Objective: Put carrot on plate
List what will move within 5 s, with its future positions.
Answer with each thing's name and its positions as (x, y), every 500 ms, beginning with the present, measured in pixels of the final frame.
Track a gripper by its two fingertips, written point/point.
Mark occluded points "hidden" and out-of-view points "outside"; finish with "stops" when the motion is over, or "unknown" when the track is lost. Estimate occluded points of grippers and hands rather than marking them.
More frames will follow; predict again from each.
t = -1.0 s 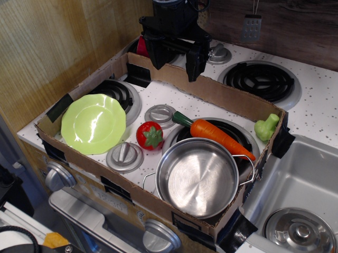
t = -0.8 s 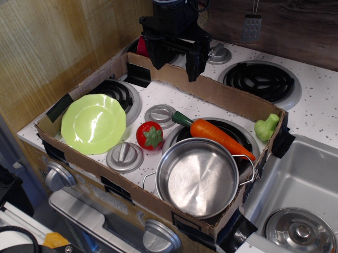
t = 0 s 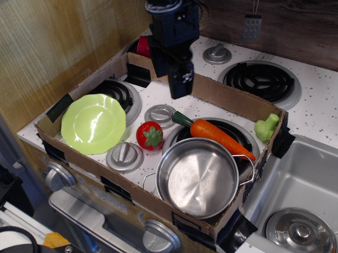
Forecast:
orange toy carrot: (213, 135) (213, 135) (213, 135) (214, 134) (217, 131) (216, 119) (197, 92) (149, 64) (119, 85) (102, 102) (99, 110)
black robot gripper: (160, 76)/(180, 97) (175, 95)/(170, 121) (204, 101)/(187, 128) (203, 113)/(187, 139) (193, 124)/(187, 135) (187, 116)/(182, 126) (163, 99)/(160, 108) (118, 78)/(120, 86) (93, 102)/(96, 110) (77, 117)/(80, 126) (73, 125)/(77, 133)

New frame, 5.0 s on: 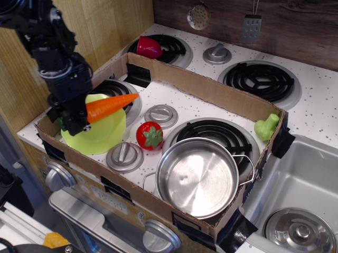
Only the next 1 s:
orange toy carrot: (99, 110) (103, 124) (108, 138)
black robot gripper: (73, 125)/(77, 133) (61, 111)/(73, 129) (60, 94)/(73, 116)

